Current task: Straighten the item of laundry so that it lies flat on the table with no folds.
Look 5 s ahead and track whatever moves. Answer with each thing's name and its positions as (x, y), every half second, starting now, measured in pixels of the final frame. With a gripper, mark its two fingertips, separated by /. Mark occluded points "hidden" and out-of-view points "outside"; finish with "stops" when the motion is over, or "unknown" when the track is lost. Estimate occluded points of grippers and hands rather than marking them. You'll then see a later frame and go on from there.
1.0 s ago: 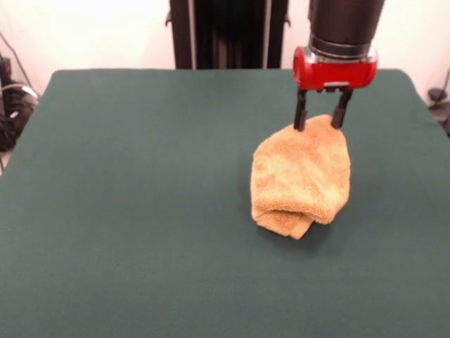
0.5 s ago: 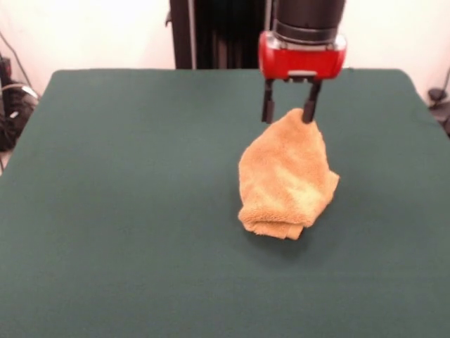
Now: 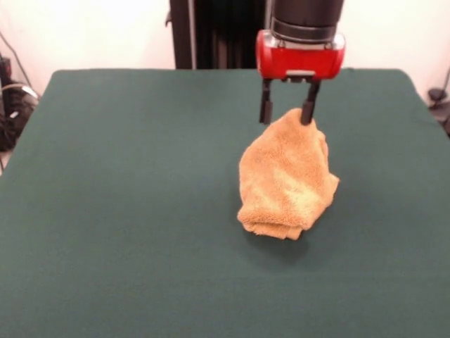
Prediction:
orange towel: (286, 177) (288, 181) (298, 188) (307, 194) (310, 200) (311, 201) (315, 208) (316, 211) (316, 209) (312, 194) (303, 142)
gripper: (304, 122)/(274, 122) (314, 141)/(286, 141) (327, 156)/(300, 157) (356, 160)/(328, 162) (358, 170)/(331, 172) (360, 170)/(333, 172) (364, 196)/(338, 198) (358, 201)/(344, 202) (351, 202)/(351, 202) (345, 178)/(345, 178) (336, 84)/(336, 84)

